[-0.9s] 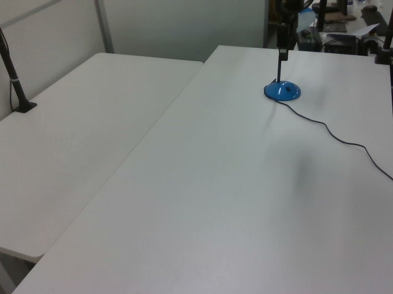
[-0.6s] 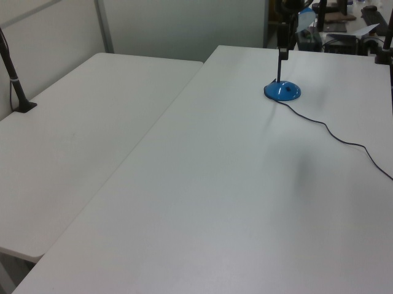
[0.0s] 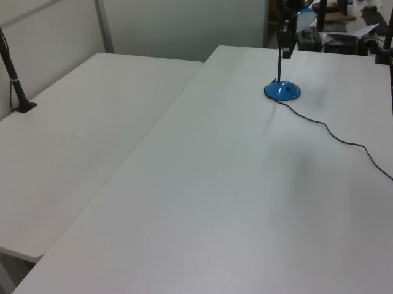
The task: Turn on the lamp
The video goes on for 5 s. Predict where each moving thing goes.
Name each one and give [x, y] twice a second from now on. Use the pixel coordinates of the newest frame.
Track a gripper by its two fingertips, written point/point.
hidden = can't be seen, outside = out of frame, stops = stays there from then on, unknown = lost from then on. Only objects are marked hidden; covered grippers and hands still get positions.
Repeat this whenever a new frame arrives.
gripper: [289, 54]/[287, 59] [289, 56]/[289, 56] [295, 67]/[295, 68] [292, 89]/[292, 89] [289, 89]/[289, 89] [287, 86]/[287, 86] [289, 82]/[289, 82] [289, 84]/[289, 84] [288, 86]/[288, 86] [285, 86]/[285, 86] [283, 90]/[283, 90]

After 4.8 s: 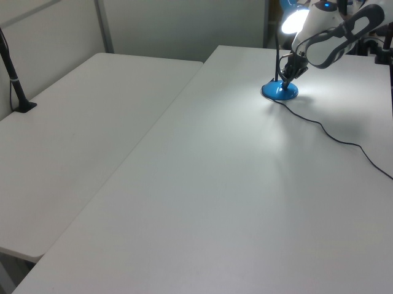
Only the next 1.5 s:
gripper: [284, 86]/[284, 86] [275, 97]/[275, 98] [280, 76]/[276, 80] [291, 54]/[283, 68]

